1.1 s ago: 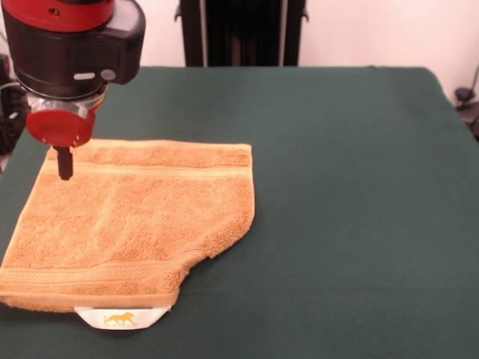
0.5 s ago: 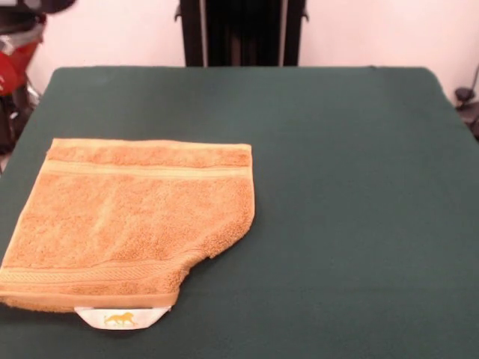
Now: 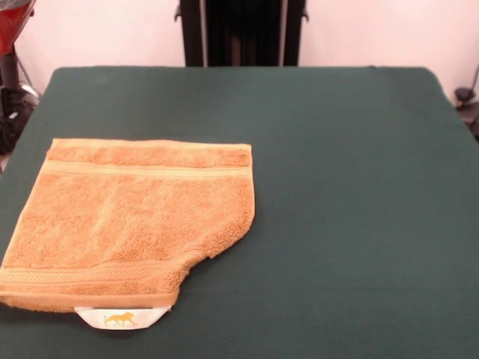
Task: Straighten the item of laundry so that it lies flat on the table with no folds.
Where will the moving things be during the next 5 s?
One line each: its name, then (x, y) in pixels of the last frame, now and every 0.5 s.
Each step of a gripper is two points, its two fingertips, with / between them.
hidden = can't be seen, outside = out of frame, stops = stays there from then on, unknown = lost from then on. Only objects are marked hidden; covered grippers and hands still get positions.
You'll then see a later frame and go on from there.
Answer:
gripper: outside/(4, 86) (31, 113)/(43, 88) (59, 118)/(70, 94) (74, 121)/(84, 96) (135, 128)/(143, 104) (177, 131)/(184, 107) (173, 133)/(182, 108) (178, 136)/(185, 109) (180, 128)/(185, 100) (173, 135)/(180, 109) (166, 170)/(173, 145)

